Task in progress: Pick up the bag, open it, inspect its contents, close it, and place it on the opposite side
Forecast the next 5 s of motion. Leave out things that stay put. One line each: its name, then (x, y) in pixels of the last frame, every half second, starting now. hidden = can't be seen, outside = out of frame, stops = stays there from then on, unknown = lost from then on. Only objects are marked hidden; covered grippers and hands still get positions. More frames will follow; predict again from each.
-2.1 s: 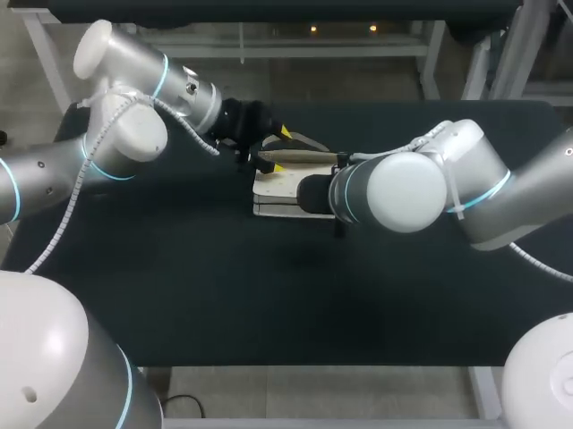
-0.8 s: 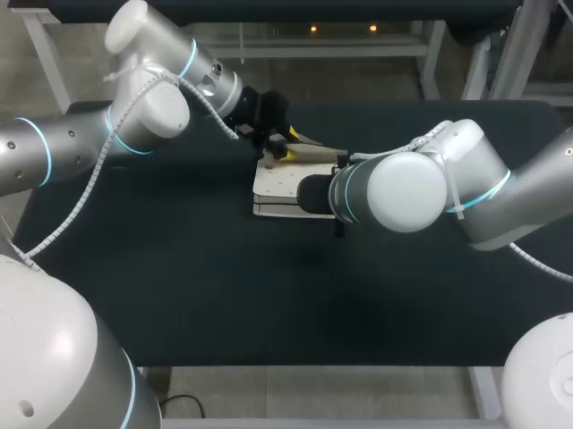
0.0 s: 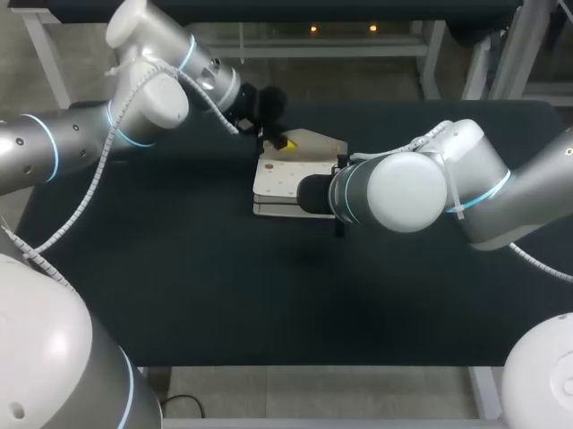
small white flap handbag: (301, 178) (299, 167) (295, 156) (290, 152) stops
robot's left gripper: (291, 142) (291, 129) (284, 113) (279, 107) (277, 107) (282, 100) (280, 103) stops
robot's right gripper: (330, 194) (324, 189) (323, 180) (322, 173) (323, 171) (324, 145) (326, 132) (319, 133) (318, 141) (320, 146) (316, 149)

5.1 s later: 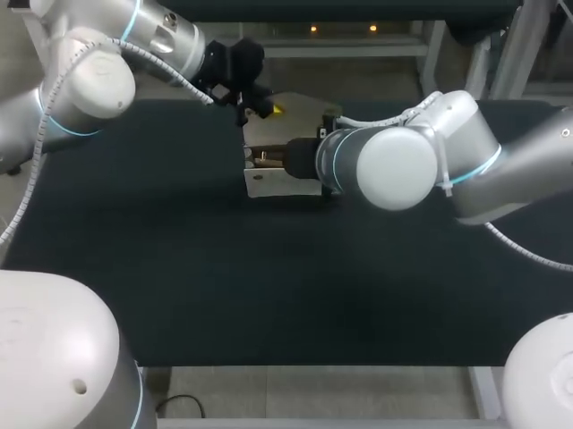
robot's left gripper: (278, 107) (276, 111) (280, 106) (280, 105) (281, 105) (281, 105) (281, 104) (282, 103) (282, 110) (281, 113) (283, 119)
robot's right gripper: (315, 152) (318, 157) (317, 158) (316, 155) (316, 154) (316, 154) (315, 147) (317, 131) (322, 135) (323, 171) (321, 170)

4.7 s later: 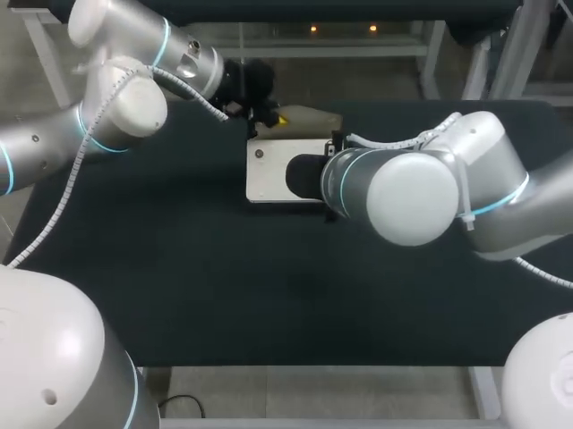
small white flap handbag: (295, 158) (295, 160) (293, 166) (290, 174) (287, 183) (284, 186) (281, 186) (279, 186) stops
robot's left gripper: (282, 118) (283, 119) (279, 124) (280, 138) (279, 147) (276, 150) (274, 151) (273, 152) (270, 164) (266, 155) (264, 151)
robot's right gripper: (322, 170) (321, 170) (315, 195) (313, 208) (316, 210) (314, 205) (310, 200) stops

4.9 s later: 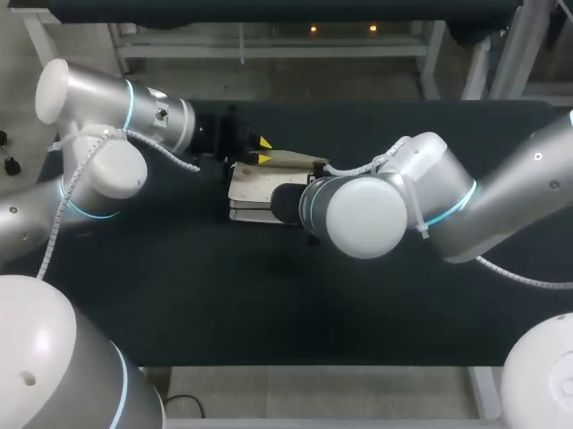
robot's left gripper: (265, 151) (265, 152) (260, 179) (258, 178) (260, 168) (262, 176) stops

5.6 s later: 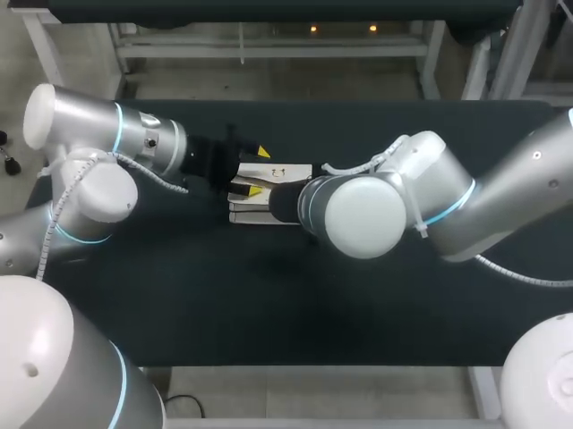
robot's left gripper: (260, 171) (251, 164) (237, 159) (230, 163) (234, 160) (235, 158) (226, 162) (224, 163) (218, 170) (220, 175) (223, 174)
robot's right gripper: (306, 198) (308, 184) (316, 163) (324, 147) (323, 145) (342, 144) (358, 152) (354, 151) (358, 154) (356, 159) (354, 162)

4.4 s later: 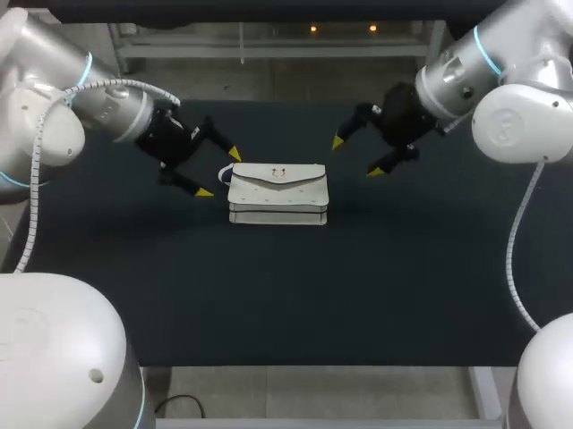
robot's left gripper: (219, 173) (222, 174) (227, 171) (228, 170) (230, 173) (236, 175) (236, 177) (235, 177) (234, 179) (231, 175) (212, 172)
robot's right gripper: (357, 158) (354, 163) (350, 157) (339, 164) (330, 171) (324, 175) (322, 178) (322, 179) (321, 182) (324, 177) (332, 182)

